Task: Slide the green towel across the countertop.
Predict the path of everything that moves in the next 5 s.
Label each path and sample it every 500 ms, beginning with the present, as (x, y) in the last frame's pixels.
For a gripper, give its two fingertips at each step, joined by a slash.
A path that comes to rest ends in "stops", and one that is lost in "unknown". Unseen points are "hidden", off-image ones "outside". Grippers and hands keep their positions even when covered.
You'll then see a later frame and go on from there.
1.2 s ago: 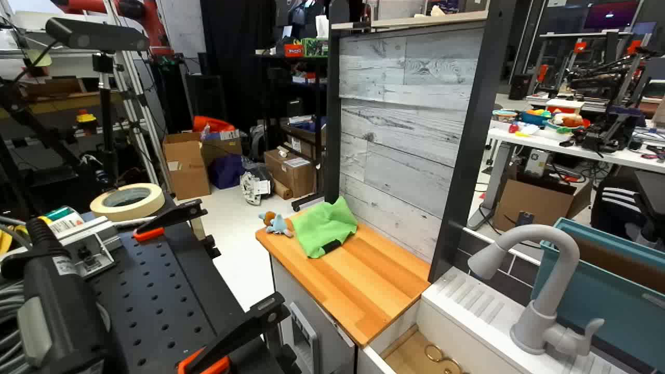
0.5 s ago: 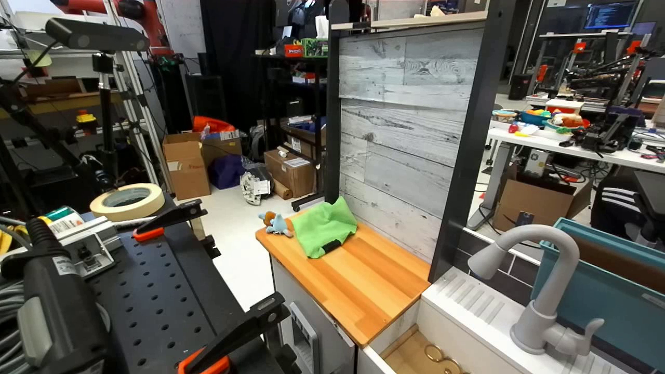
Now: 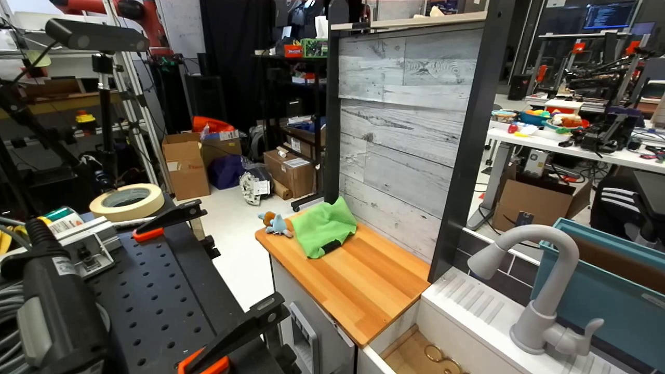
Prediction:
gripper: outside (318, 93)/(273, 94) (329, 126)/(292, 121) (332, 133)/(295, 127) (331, 142)/(294, 137) (323, 172)/(289, 167) (336, 196)/(304, 190) (332, 222)/(302, 216) (329, 222)/(301, 216) (333, 230)/(304, 223) (339, 239)/(310, 230)

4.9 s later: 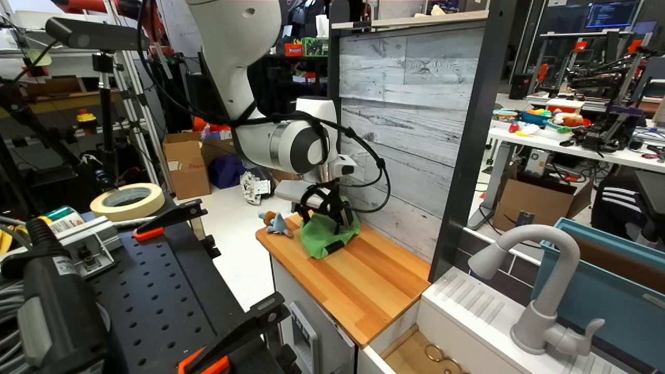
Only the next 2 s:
green towel: (328, 231) (335, 241) (354, 262) (376, 289) (387, 302)
gripper: (338, 235)/(309, 227) (345, 251)/(316, 241) (364, 275)/(334, 259) (387, 309)/(354, 283) (391, 304)/(354, 277)

